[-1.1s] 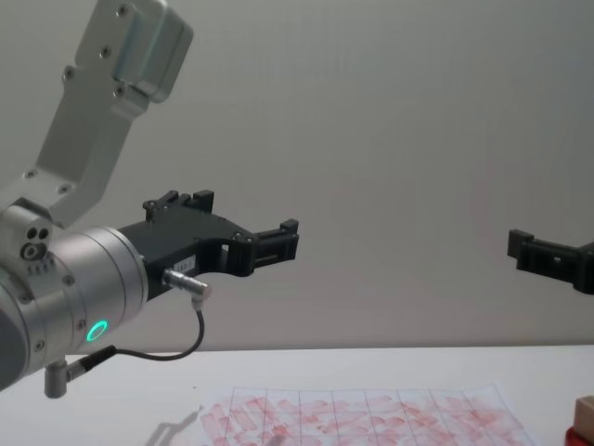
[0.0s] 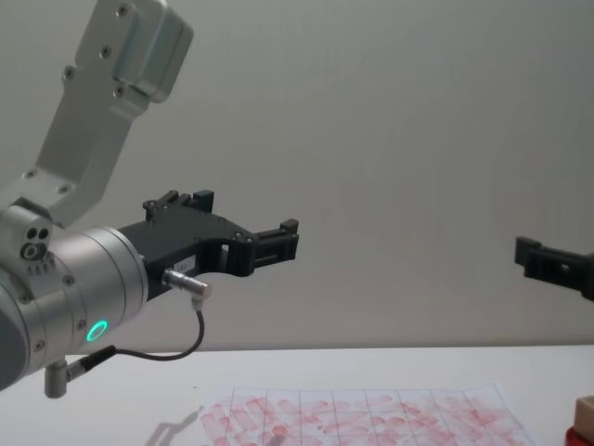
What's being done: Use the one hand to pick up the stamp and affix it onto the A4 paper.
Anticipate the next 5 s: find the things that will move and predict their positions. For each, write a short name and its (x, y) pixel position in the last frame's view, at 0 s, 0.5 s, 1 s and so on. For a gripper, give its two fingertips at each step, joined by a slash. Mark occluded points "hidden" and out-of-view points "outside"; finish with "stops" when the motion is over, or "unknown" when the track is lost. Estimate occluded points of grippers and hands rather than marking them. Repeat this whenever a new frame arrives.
wooden block stamp: (592, 421) (592, 421) (592, 421) (592, 421) (592, 421) (592, 420) (571, 411) (518, 389) (464, 367) (446, 420) (451, 441)
right gripper: (522, 251)/(592, 221) (553, 306)/(592, 276) (574, 363)/(592, 331) (591, 410)/(592, 378) (590, 414)/(592, 390) (589, 418)/(592, 402) (566, 410)/(574, 399) (508, 385)/(525, 375) (451, 360)/(475, 351) (432, 416)/(458, 406) (437, 443)/(463, 431)

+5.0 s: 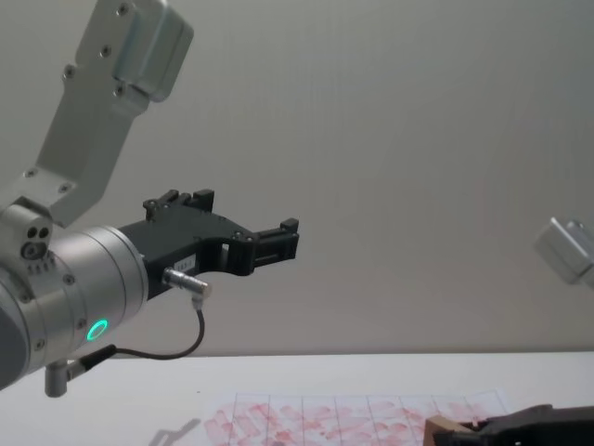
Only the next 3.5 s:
wooden block stamp: (451, 441) (458, 423) (465, 333) (520, 301) (571, 319) hidden hidden hidden
gridded A4 paper with red marks: (373, 440) (377, 426) (376, 429) stops
right gripper: (437, 443)/(463, 431) (443, 419)/(469, 409) (453, 328)/(477, 319) (507, 295)/(532, 287) (557, 311)/(582, 304) outside outside (579, 413)/(592, 384)

